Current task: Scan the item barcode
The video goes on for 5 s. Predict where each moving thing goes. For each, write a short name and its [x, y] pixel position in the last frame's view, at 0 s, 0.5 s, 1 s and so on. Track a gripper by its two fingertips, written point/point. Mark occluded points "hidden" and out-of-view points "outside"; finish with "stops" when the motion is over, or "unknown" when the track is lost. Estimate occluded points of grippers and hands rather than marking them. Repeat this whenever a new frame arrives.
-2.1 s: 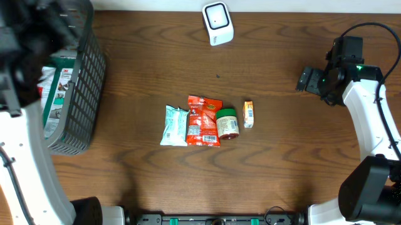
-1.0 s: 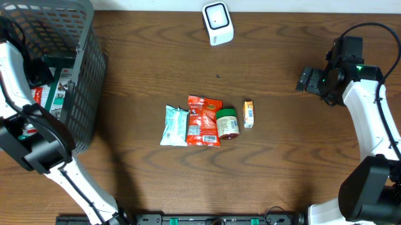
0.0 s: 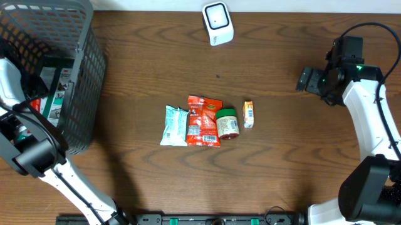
thin red stick sachet: [34, 110] [34, 110] hidden hidden [34, 110] hidden hidden [34, 110] [34, 110] [36, 109] [19, 87]
left gripper: [40, 83]/[45, 96] [43, 83]/[46, 96] [49, 89]/[54, 103] [50, 92]/[55, 106] [49, 83]/[55, 98] [50, 91]/[55, 105] [50, 90]/[55, 105] [49, 87]/[54, 103] [43, 90]/[47, 105] [39, 95]/[42, 106] [22, 79]/[25, 88]

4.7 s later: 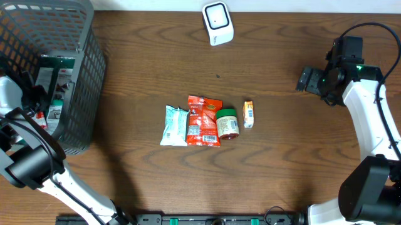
thin red stick sachet: [36, 108] [7, 72] [117, 74] [158, 102] [160, 106] [157, 112] stops
left gripper: [38, 97]/[40, 106] [11, 67]/[15, 76] [115, 78]/[127, 80] [156, 102]/[167, 102] [158, 104]/[170, 105] [147, 93]/[164, 94] [108, 47]/[122, 51] [67, 58]/[74, 70] [59, 67]/[63, 84] [61, 72]/[64, 89] [61, 77]/[63, 87]

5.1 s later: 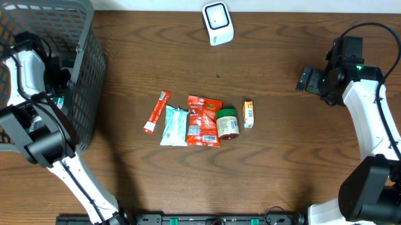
green and white 3M package: [48, 100] [46, 82] [45, 63] [124, 93] [151, 106] [161, 110] stops
left gripper: [61, 77]/[63, 86] [60, 83]/[63, 91] [58, 88]/[64, 96] [127, 97]/[135, 100] [154, 99]/[164, 101] [167, 100]/[178, 100] [168, 99]/[182, 99] stops

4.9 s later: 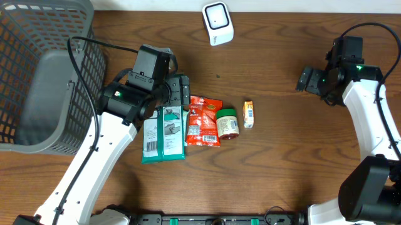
right gripper: [301, 85]/[317, 89] [305, 82]/[322, 87] [306, 82]/[323, 87] [306, 82]/[323, 87] [297, 84]/[314, 89] [273, 92]/[289, 97] [240, 109]/[258, 108] [238, 109]/[256, 109] [239, 111]/[256, 111] stops

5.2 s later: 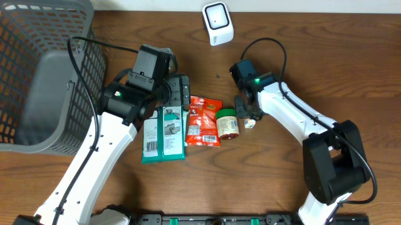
small orange and white pack: [250, 115] [261, 109] [260, 105] [257, 107] [266, 106] [271, 105] [261, 105] [254, 105] [254, 105] [254, 105] [260, 104]
right gripper: [241, 112]/[257, 111] [252, 107]/[266, 107] [252, 104]/[267, 104] [249, 105]/[264, 105] [256, 106]/[272, 105] [260, 106]/[277, 105] [251, 106]/[268, 105] [247, 104]/[264, 105] [255, 100]/[263, 104] [258, 98]/[259, 105] [261, 97]/[262, 105]

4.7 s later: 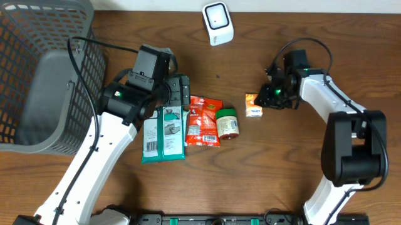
small orange and white pack: [254, 105] [264, 104] hidden hidden hidden hidden [264, 105] stops
right gripper: [256, 98]/[258, 105] [264, 96]/[265, 105] [258, 98]/[262, 106] [243, 102]/[251, 109] [231, 106]/[242, 111] [233, 105]/[244, 109] [254, 103]/[267, 103] [259, 104]/[272, 103] stops

